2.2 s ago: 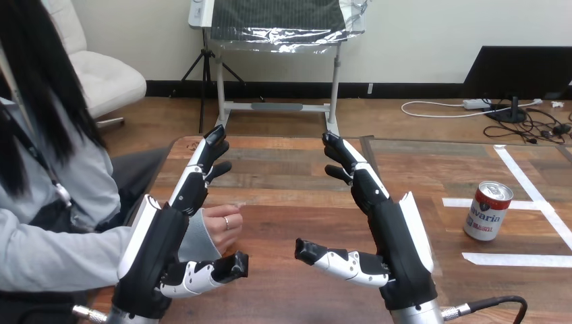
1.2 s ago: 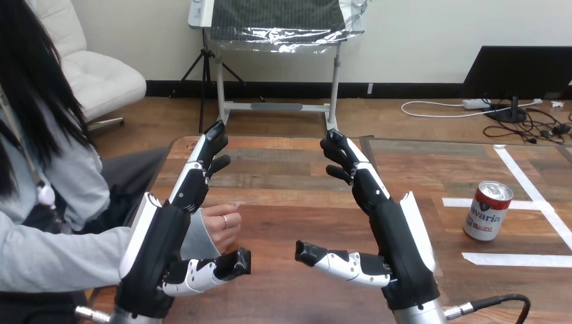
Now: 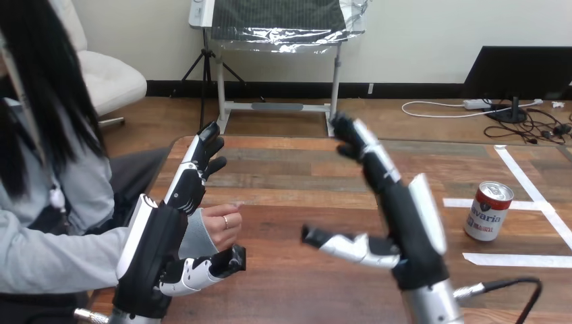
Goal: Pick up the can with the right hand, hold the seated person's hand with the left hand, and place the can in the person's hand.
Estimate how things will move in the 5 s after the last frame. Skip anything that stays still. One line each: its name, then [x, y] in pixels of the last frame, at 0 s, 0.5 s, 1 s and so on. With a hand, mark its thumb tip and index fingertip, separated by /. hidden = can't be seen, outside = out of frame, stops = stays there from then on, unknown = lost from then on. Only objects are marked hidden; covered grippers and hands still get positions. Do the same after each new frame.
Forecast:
left robot hand: [243, 257]/[215, 124] [232, 249]/[202, 117] [237, 249]/[204, 116] [241, 249]/[206, 115] [244, 250]/[208, 115] [246, 250]/[208, 115] [242, 250]/[203, 115] [235, 250]/[195, 115] [231, 254]/[189, 114] [228, 256]/[186, 113] [227, 257]/[186, 114]
right robot hand: [303, 233]/[338, 115] [341, 195]/[391, 78] [376, 170]/[439, 50] [403, 159]/[475, 42] [426, 153]/[503, 42] [452, 148]/[532, 50] [472, 144]/[557, 57] [485, 146]/[566, 73] [494, 149]/[562, 97] [495, 153]/[555, 116] [485, 158]/[545, 129]

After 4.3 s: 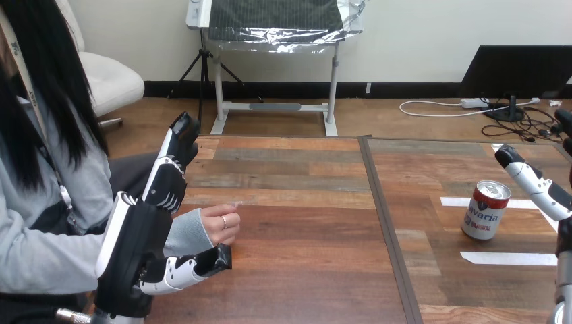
left robot hand: [229, 256]/[186, 113] [228, 257]/[186, 113] [225, 255]/[184, 110] [223, 256]/[183, 109] [218, 256]/[178, 110] [211, 256]/[170, 107] [206, 254]/[162, 104] [203, 253]/[158, 103] [201, 253]/[155, 102] [195, 254]/[152, 101] [189, 255]/[149, 101]
right robot hand: [499, 151]/[559, 111] [489, 156]/[549, 124] [479, 167]/[545, 131] [472, 180]/[541, 144] [466, 185]/[537, 153] [460, 185]/[531, 155] [457, 184]/[525, 156] [455, 186]/[521, 158] [454, 187]/[517, 161] [451, 188]/[513, 162] [449, 188]/[509, 163]

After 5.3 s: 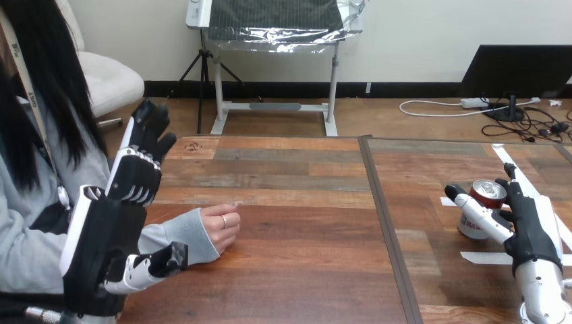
red and white can: [482, 209] [479, 209] [476, 208] [474, 207] [472, 208] [465, 214] [459, 219] [462, 218] [462, 214] [454, 200] [440, 186]
left robot hand: [185, 255]/[147, 100] [181, 257]/[144, 100] [176, 259]/[140, 99] [173, 265]/[139, 100] [170, 271]/[138, 100] [170, 273]/[139, 98] [171, 275]/[140, 96] [174, 279]/[143, 96] [177, 280]/[146, 98] [180, 274]/[146, 92] [200, 270]/[163, 97]
right robot hand: [448, 189]/[507, 164] [444, 188]/[503, 162] [440, 187]/[500, 161] [437, 189]/[493, 166] [435, 191]/[486, 171] [436, 197]/[478, 181] [436, 202]/[470, 191] [439, 200]/[473, 188] [439, 197]/[472, 184] [431, 186]/[465, 169] [417, 174]/[450, 154]

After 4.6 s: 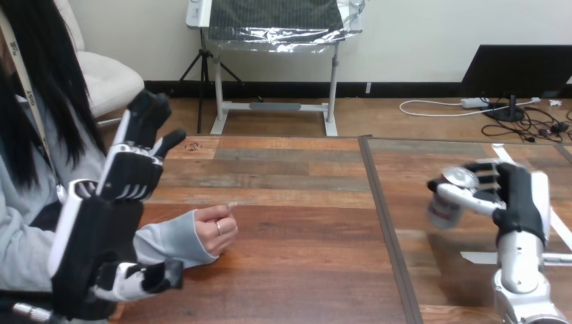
red and white can: [452, 198] [437, 183] [421, 168] [410, 165] [398, 167] [388, 172] [380, 178] [373, 184] [367, 188] [359, 186] [359, 186]
left robot hand: [181, 273]/[147, 91] [204, 269]/[168, 99] [228, 265]/[189, 106] [235, 270]/[207, 118] [219, 276]/[205, 128] [204, 271]/[198, 134] [189, 263]/[193, 139] [180, 261]/[191, 151] [177, 273]/[196, 177] [174, 298]/[206, 213] [170, 301]/[208, 220]
right robot hand: [429, 184]/[464, 166] [414, 172]/[446, 151] [398, 159]/[429, 135] [386, 157]/[415, 131] [375, 160]/[403, 132] [366, 167]/[393, 137] [359, 175]/[384, 143] [352, 182]/[377, 147] [347, 186]/[371, 150] [342, 187]/[364, 147] [343, 189]/[365, 146]
person's hand: [235, 205]/[235, 219] [237, 207]/[235, 221] [238, 208]/[236, 222] [239, 209]/[236, 222] [241, 209]/[237, 222] [243, 209]/[238, 222] [244, 209]/[239, 223] [248, 213]/[242, 226] [255, 221]/[247, 233] [259, 226]/[250, 237] [265, 233]/[254, 245]

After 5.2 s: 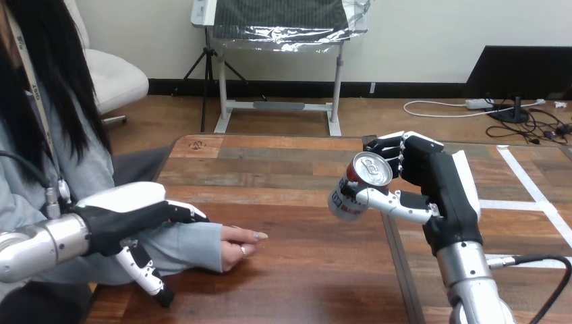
red and white can: [359, 186] [358, 193] [356, 195] [354, 195] [349, 197] [345, 199] [339, 202] [332, 205] [327, 207] stops
left robot hand: [169, 302]/[209, 222] [174, 299]/[211, 223] [176, 297]/[209, 223] [178, 297]/[205, 229] [180, 296]/[200, 236] [179, 299]/[196, 239] [179, 301]/[194, 241] [185, 300]/[200, 239] [193, 299]/[209, 233] [199, 298]/[217, 231] [205, 295]/[221, 227]
right robot hand: [343, 190]/[366, 146] [342, 196]/[363, 151] [339, 199]/[360, 154] [337, 199]/[357, 153] [333, 202]/[352, 154] [328, 204]/[347, 156] [322, 206]/[341, 159] [315, 209]/[333, 162] [311, 211]/[328, 164] stops
person's hand: [267, 236]/[256, 248] [271, 233]/[261, 246] [272, 234]/[265, 248] [269, 242]/[261, 255] [263, 252]/[255, 264] [258, 255]/[250, 267] [255, 257]/[248, 268] [258, 243]/[266, 270] [262, 221]/[289, 281] [270, 217]/[298, 288] [274, 210]/[306, 282]

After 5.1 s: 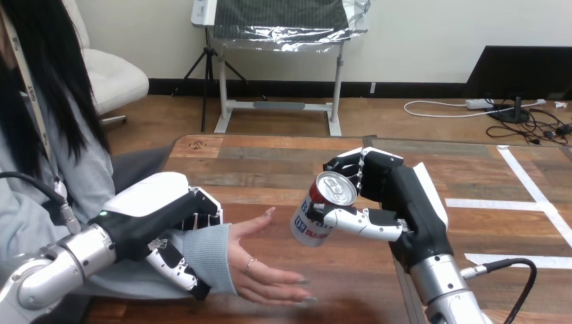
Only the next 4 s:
red and white can: [323, 209] [317, 212] [307, 216] [298, 220] [288, 225] [287, 224] [288, 221] [288, 218] [287, 216]
left robot hand: [206, 294]/[222, 226] [210, 290]/[227, 219] [213, 288]/[231, 217] [217, 287]/[235, 214] [220, 286]/[239, 211] [221, 286]/[239, 211] [224, 285]/[242, 210] stops
right robot hand: [308, 212]/[324, 166] [303, 216]/[317, 168] [292, 221]/[307, 173] [280, 226]/[296, 177] [269, 231]/[285, 182] [268, 229]/[284, 180] [268, 227]/[286, 178] [268, 223]/[285, 174] [267, 221]/[285, 172]
person's hand: [274, 209]/[307, 280] [274, 205]/[317, 266] [274, 206]/[314, 260] [274, 206]/[311, 254] [273, 207]/[307, 249] [273, 207]/[307, 248] [273, 205]/[309, 246] [272, 202]/[307, 243] [271, 200]/[305, 242]

